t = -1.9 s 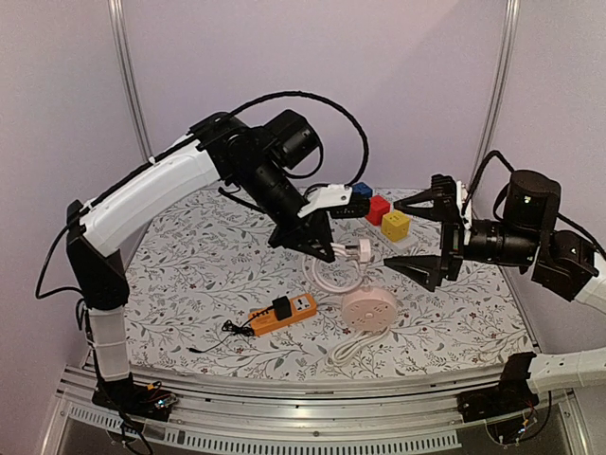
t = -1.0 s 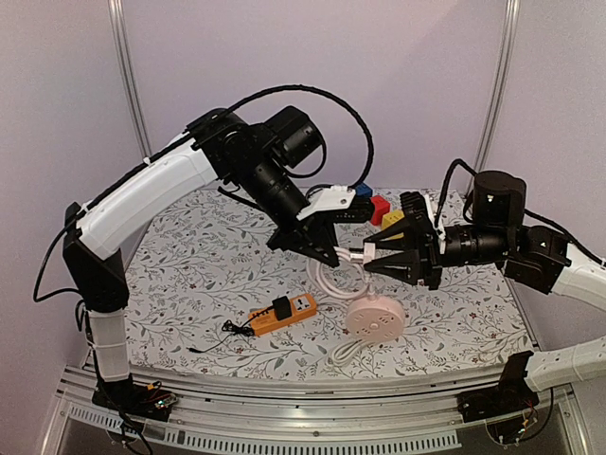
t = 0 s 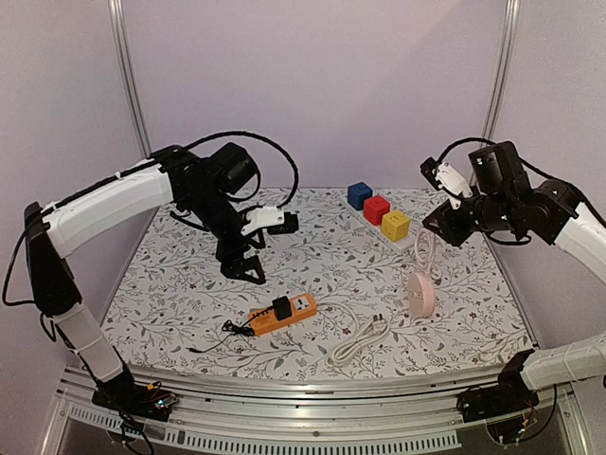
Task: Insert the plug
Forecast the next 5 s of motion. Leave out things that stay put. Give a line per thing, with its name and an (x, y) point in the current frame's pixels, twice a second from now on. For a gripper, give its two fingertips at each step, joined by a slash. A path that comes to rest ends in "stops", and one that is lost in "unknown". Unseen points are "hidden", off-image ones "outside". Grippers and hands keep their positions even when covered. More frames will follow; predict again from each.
round pink socket with cord and plug: (422, 281) (370, 304) (357, 307) (353, 307) (352, 307) (352, 307) (352, 307) (354, 307) stops
robot's left gripper: (263, 249)/(263, 283) (241, 280)/(245, 307) (236, 276)/(242, 303) (234, 292)/(237, 311) (247, 264)/(252, 288) (243, 277)/(248, 300) (243, 278)/(248, 301) (239, 277)/(244, 300) (223, 270)/(229, 293) stops
robot's right gripper: (423, 224)/(433, 216) (320, 275)/(328, 269) (298, 303)/(307, 297) (292, 302)/(302, 296) (291, 302)/(301, 295) (284, 303)/(297, 295) (283, 303)/(300, 288) (295, 310)/(306, 286) (287, 316)/(293, 290) (295, 309)/(298, 291) (292, 304)/(295, 291)

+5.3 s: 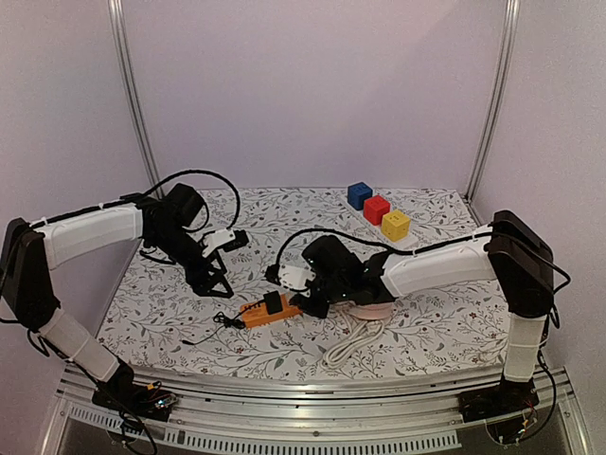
orange power strip: (273, 309) (274, 309) (274, 311) (275, 313) (276, 313) (275, 313) (275, 313) (277, 313) (282, 313) stops
black adapter with thin cable: (273, 302) (273, 302) (274, 305) (275, 307) (275, 308) (275, 308) (275, 308) (276, 307) (281, 306) stops
robot's left gripper: (225, 273)/(231, 295) (229, 293)/(233, 313) (235, 304)/(237, 324) (237, 309)/(238, 328) (238, 310)/(239, 328) (237, 312)/(238, 331) (236, 309)/(235, 330) (232, 285)/(229, 305) (240, 296)/(243, 310) (249, 313)/(249, 327) (249, 316)/(249, 331)
robot's right gripper: (293, 299)/(297, 288) (291, 291)/(298, 285) (289, 295)/(297, 290) (292, 298)/(300, 293) (294, 297)/(303, 292) (294, 287)/(303, 284) (296, 306)/(301, 302) (297, 298)/(303, 294) (316, 300)/(323, 294) (306, 310)/(313, 305) (299, 303)/(306, 297)

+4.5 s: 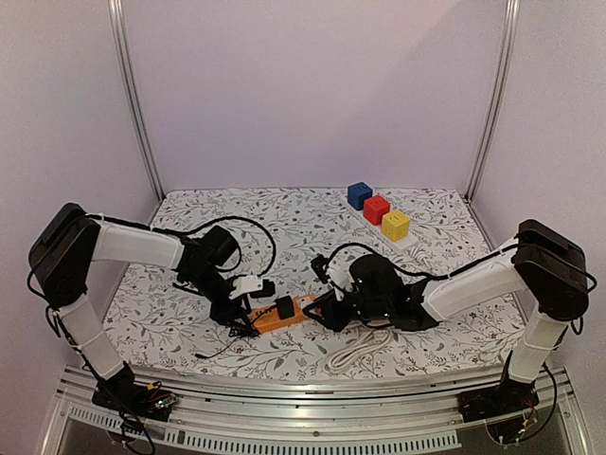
round pink socket with cord and plug: (365, 312) (362, 309) (361, 308) (361, 307) (361, 307) (360, 306) (358, 304) (355, 301) (354, 301) (354, 302) (361, 309)
orange power strip: (285, 314) (284, 313) (284, 310) (284, 309) (284, 309) (283, 308) (281, 305) (278, 300) (277, 299) (275, 297) (285, 301)
black adapter with thin cable: (285, 307) (284, 306) (285, 304) (285, 302) (285, 302) (284, 301) (283, 297) (279, 292) (278, 290) (276, 289) (286, 293)
robot's left gripper: (250, 314)/(249, 328) (249, 317)/(248, 331) (249, 317)/(248, 332) (249, 317)/(248, 332) (249, 318)/(248, 332) (249, 318)/(248, 332) (249, 318)/(248, 332) (249, 317)/(248, 332) (249, 317)/(248, 333) (245, 303)/(245, 320) (245, 292)/(244, 311)
robot's right gripper: (306, 309)/(313, 304) (299, 303)/(307, 297) (301, 298)/(310, 292) (302, 297)/(310, 291) (303, 295)/(311, 289) (301, 294)/(310, 289) (301, 293)/(309, 288) (296, 292)/(305, 288) (297, 297)/(306, 292) (296, 298)/(305, 294) (298, 302)/(314, 291)

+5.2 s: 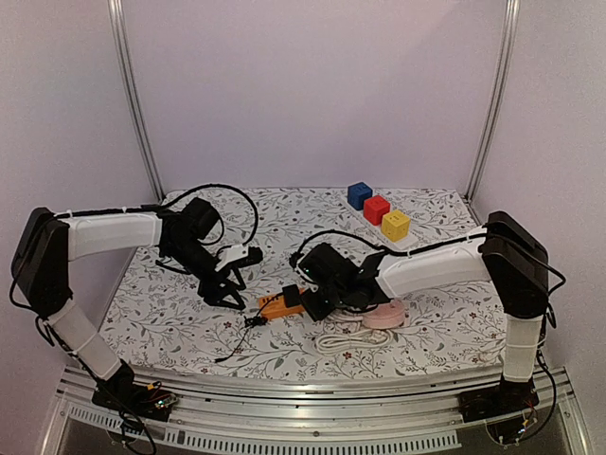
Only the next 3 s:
robot's left gripper: (244, 289)/(244, 308) (242, 282)/(242, 302) (242, 282)/(241, 302) (241, 283)/(241, 302) (236, 281)/(237, 302) (167, 247)/(185, 263) (111, 253)/(138, 251)
robot's right gripper: (304, 307)/(322, 293) (315, 298)/(333, 282) (329, 264)/(339, 258) (318, 300)/(325, 297) (326, 280)/(338, 274) (440, 232)/(466, 234) (487, 247)/(513, 259)

